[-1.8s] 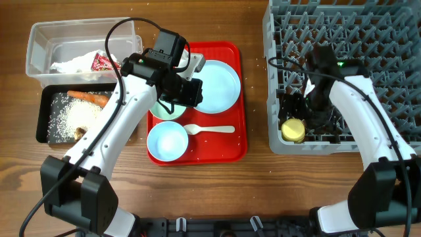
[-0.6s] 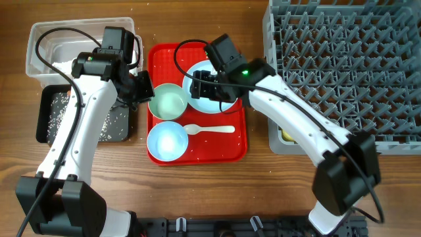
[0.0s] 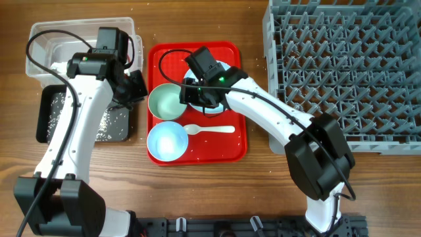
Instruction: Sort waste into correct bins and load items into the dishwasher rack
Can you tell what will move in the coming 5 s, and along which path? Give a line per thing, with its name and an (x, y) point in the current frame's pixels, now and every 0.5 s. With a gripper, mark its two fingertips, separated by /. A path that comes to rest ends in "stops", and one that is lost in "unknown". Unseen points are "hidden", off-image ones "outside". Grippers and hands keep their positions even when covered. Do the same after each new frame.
green bowl: (167, 102) (166, 102) (200, 76) (227, 55) hidden hidden (297, 41) (288, 51) stops
light blue bowl: (168, 141) (168, 141) (168, 141) (168, 141) (168, 141) (168, 141) (168, 141) (168, 141) (168, 141) (173, 140) (179, 136)
robot's left gripper: (132, 99)/(139, 97) (126, 98)/(135, 95) (113, 101)/(137, 92) (106, 99)/(138, 86) (98, 96)/(129, 81) stops
robot's right gripper: (180, 96)/(197, 99) (180, 104)/(190, 106) (187, 105)/(187, 105) (288, 53)/(288, 53) (334, 11)/(335, 11) (315, 19)/(315, 19) (279, 32)/(296, 16) (245, 62)/(270, 45) (191, 118)/(211, 119) (187, 139)/(197, 140) (193, 140)/(194, 140)

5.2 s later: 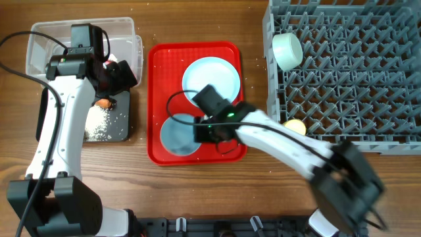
light blue bowl: (181, 134) (309, 65) (320, 78) (310, 79) (295, 94) stops
light blue plate: (211, 84) (211, 84) (211, 84) (211, 84) (211, 84) (211, 84) (211, 84) (205, 80) (193, 92) (255, 68) (317, 44)
robot's right gripper: (201, 136)/(201, 136) (338, 78)/(338, 78) (333, 73)/(333, 73) (318, 72)/(318, 72) (277, 92)/(300, 71) (192, 86)/(217, 78) (218, 94)/(240, 102) (221, 98)/(227, 100) (219, 100)/(220, 100) (230, 84)/(231, 84) (345, 51)/(346, 51)

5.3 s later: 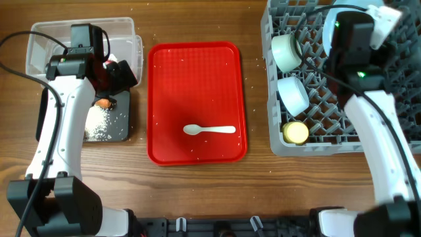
light blue plate: (354, 30) (327, 53) stops
white plastic spoon: (209, 130) (209, 130) (209, 130) (209, 130) (211, 143) (212, 146) (212, 147) hidden hidden hidden (318, 107)
robot's right gripper: (380, 40)/(380, 40) (352, 47)/(362, 48) (280, 51)/(316, 45) (206, 133)/(221, 112) (201, 142)/(209, 127) (208, 142)/(217, 126) (216, 153)/(226, 130) (215, 140)/(218, 131) (220, 144)/(220, 144) (278, 94)/(279, 93) (324, 97)/(326, 97)

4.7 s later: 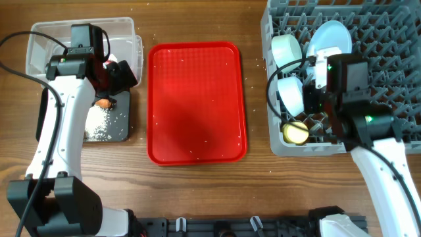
robot's left gripper: (98, 96)/(129, 81) (98, 96)/(129, 81) (98, 96)/(129, 81) (98, 96)/(129, 81) (98, 96)/(129, 81) (98, 96)/(129, 81) (98, 96)/(129, 81) (98, 96)/(129, 81) (90, 75)/(125, 59) (107, 110)/(138, 105) (114, 121)/(144, 119)
robot's right gripper: (317, 86)/(318, 85) (316, 102)/(334, 101) (293, 93)/(330, 86) (289, 112)/(323, 107) (302, 106)/(339, 102) (286, 129)/(320, 121) stops

